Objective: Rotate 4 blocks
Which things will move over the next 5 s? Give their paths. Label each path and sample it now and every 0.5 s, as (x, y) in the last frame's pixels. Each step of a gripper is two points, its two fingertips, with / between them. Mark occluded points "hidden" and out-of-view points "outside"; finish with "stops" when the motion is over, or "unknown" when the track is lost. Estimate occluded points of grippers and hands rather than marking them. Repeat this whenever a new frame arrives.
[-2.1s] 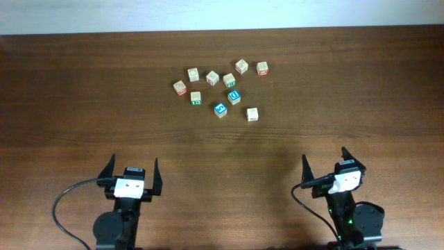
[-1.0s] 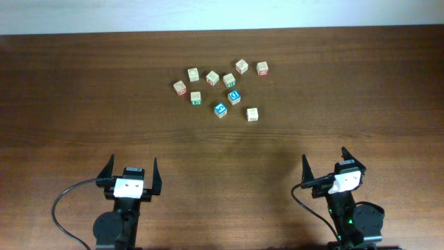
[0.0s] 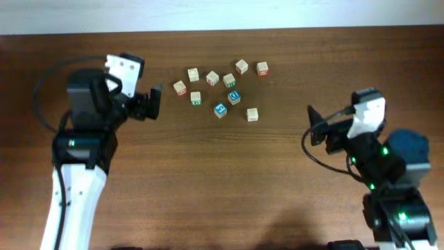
wooden block with red side: (253, 115) (253, 115) (254, 117) (260, 131) (265, 148) stops
blue 5 block: (221, 110) (221, 110) (221, 110) (221, 110) (221, 110) (228, 120) (240, 136) (250, 149) stops
blue D block: (234, 97) (234, 97) (234, 97) (234, 97) (234, 97) hidden hidden hidden hidden hidden (239, 119)
robot's left gripper: (120, 78)/(159, 90) (144, 68)/(175, 77) (130, 68)/(164, 73) (130, 68)/(165, 72) (130, 67)/(164, 71) (99, 76)/(133, 62) stops
robot's right gripper: (311, 108)/(351, 95) (273, 83)/(299, 78) (241, 108)/(260, 107) (257, 120)/(264, 120) (256, 144)/(272, 143) (214, 110)/(228, 101) (228, 105)/(236, 104) (243, 146)/(256, 147) (231, 93)/(248, 86) (230, 99)/(236, 96) (231, 130)/(237, 130)

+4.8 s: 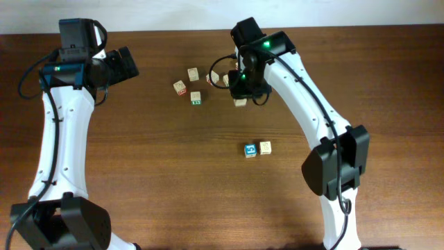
blue D block: (240, 101) (237, 153) (237, 151) (237, 151) (237, 151) (239, 156) (239, 157) (239, 158) hidden hidden (244, 147)
green B block: (196, 98) (196, 98) (196, 99) (208, 115) (220, 131) (224, 157) (225, 160) hidden hidden (233, 151) (233, 151)
robot's left gripper: (97, 78)/(131, 64) (96, 78)/(131, 64) (96, 78)/(131, 64) (96, 78)/(131, 64) (96, 78)/(131, 64) (96, 78)/(131, 64) (96, 78)/(131, 64) (97, 80)/(131, 66) (98, 84)/(132, 70) (98, 87)/(132, 73) (166, 97)/(167, 96)
robot's right gripper: (236, 98)/(242, 98) (232, 150)/(238, 150) (209, 93)/(228, 91) (184, 96)/(200, 93) (209, 117)/(216, 115) (215, 152)/(229, 149) (218, 166)/(227, 163) (224, 160)/(226, 160) (240, 168)/(241, 168) (247, 153)/(247, 153) (242, 133)/(242, 133)

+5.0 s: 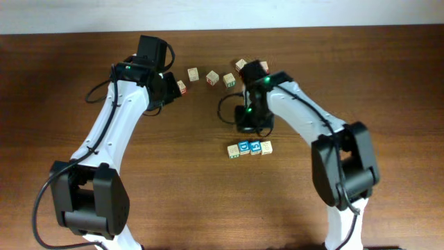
robot's left gripper: (167, 97)/(167, 97) (172, 103)/(172, 103) (226, 153)/(226, 153) (228, 150)/(228, 150) (220, 138)/(220, 138) (214, 142)/(223, 141) (129, 67)/(133, 65) (123, 69)/(127, 67) (123, 69)/(126, 68) (123, 70)/(127, 69) (197, 133)/(197, 133)
robot's right gripper: (243, 131)/(244, 131) (256, 127)/(257, 127) (281, 148)/(281, 148) (275, 149)/(275, 149) (261, 147)/(265, 148) (267, 138)/(273, 139) (224, 147)/(225, 147) (231, 155)/(231, 155) (231, 153)/(231, 153) (230, 155)/(230, 155) (279, 138)/(280, 138)

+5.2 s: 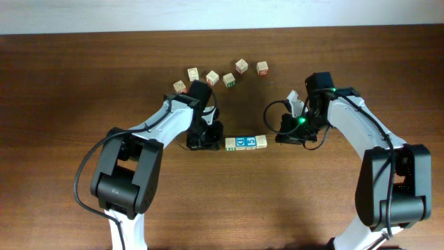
wooden block with red side: (261, 142) (261, 142) (261, 142) (260, 142) (259, 142) (252, 139) hidden hidden hidden (298, 133) (298, 133)
blue 5 block: (250, 143) (250, 143) (250, 143) (250, 143) (249, 143) (241, 141) (249, 139) (263, 138) (273, 143) (277, 146) (277, 146)
blue D block: (240, 143) (240, 143) (240, 143) (239, 143) (238, 143) (231, 142) (236, 142) (246, 142) (250, 142) (251, 142) (246, 141)
robot's left gripper: (218, 148)/(218, 148) (224, 144)/(224, 144) (221, 146)/(221, 146) (225, 144)/(225, 144) (224, 144)/(224, 144) (217, 144)/(217, 144) (212, 143)/(212, 143) (223, 146)/(223, 146) (226, 144)/(226, 144) stops
robot's right gripper: (277, 140)/(277, 140) (277, 141)/(277, 142) (276, 141)/(276, 141) (276, 141)/(276, 141) (266, 142)/(266, 142) (258, 140)/(258, 140) (249, 133)/(249, 133) (222, 135)/(222, 135) (283, 119)/(283, 119) (260, 140)/(261, 140) (251, 138)/(257, 140)

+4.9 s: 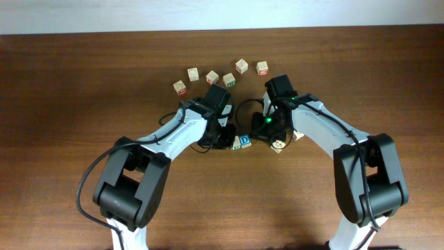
wooden block with red side: (298, 133) hidden (298, 133) hidden (298, 133) (298, 133) (298, 133) (298, 133) (290, 135) (269, 140) (259, 143)
blue 5 block: (277, 146) (277, 146) (278, 148) (275, 145) (268, 142) (268, 144) (275, 144) (262, 138) (254, 134) stops
blue D block: (245, 141) (255, 140) (255, 140) (255, 140) (255, 139) (250, 144) (248, 134) (246, 131) stops
robot's left gripper: (229, 144)/(229, 144) (231, 145)/(231, 145) (232, 145)/(232, 145) (232, 145)/(232, 145) (232, 144)/(232, 144) (232, 145)/(232, 145) (231, 145)/(231, 145) (231, 144)/(231, 144) (211, 120)/(211, 120) stops
robot's right gripper: (250, 136)/(253, 137) (280, 148)/(288, 148) (268, 137)/(273, 136) (283, 154)/(287, 155) (270, 130)/(274, 130) (254, 138)/(255, 138) (270, 133)/(280, 135) (263, 132)/(270, 132) (306, 124)/(319, 126) (276, 133)/(283, 133) (253, 104)/(266, 103)

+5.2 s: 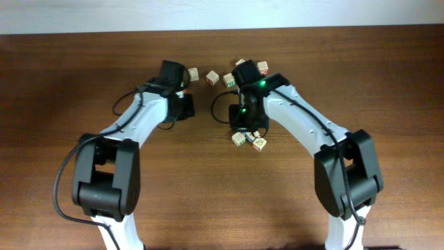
wooden block with red side: (259, 144) (259, 144) (259, 144) (259, 144) (256, 145) (241, 146) (240, 146) (240, 146) (240, 146) (238, 146) (235, 145)
blue 5 block: (252, 135) (252, 135) (249, 139) (247, 142) (244, 142) (230, 143) (228, 143) stops
blue D block: (243, 129) (243, 129) (238, 136) (234, 141) (231, 141) (219, 142) (218, 142) stops
green B block: (239, 138) (228, 138) (222, 138) (222, 138) (220, 138) (210, 138) (208, 138) (208, 140) stops
robot's left gripper: (185, 113)/(185, 113) (177, 114)/(177, 114) (177, 114)/(177, 114) (182, 115)/(182, 115) (182, 115)/(182, 115) (191, 117)/(191, 117) (145, 108)/(145, 108) (145, 109)/(145, 109) (145, 109)/(145, 109) (145, 109)/(145, 109) (183, 119)/(183, 119)
robot's right gripper: (237, 128)/(239, 128) (217, 136)/(222, 136) (245, 125)/(251, 125) (249, 125)/(255, 125) (270, 147)/(271, 147) (247, 143)/(248, 143) (203, 118)/(208, 117) (206, 131)/(207, 131) (252, 144)/(254, 144) (242, 154)/(243, 153) (265, 127)/(265, 127)

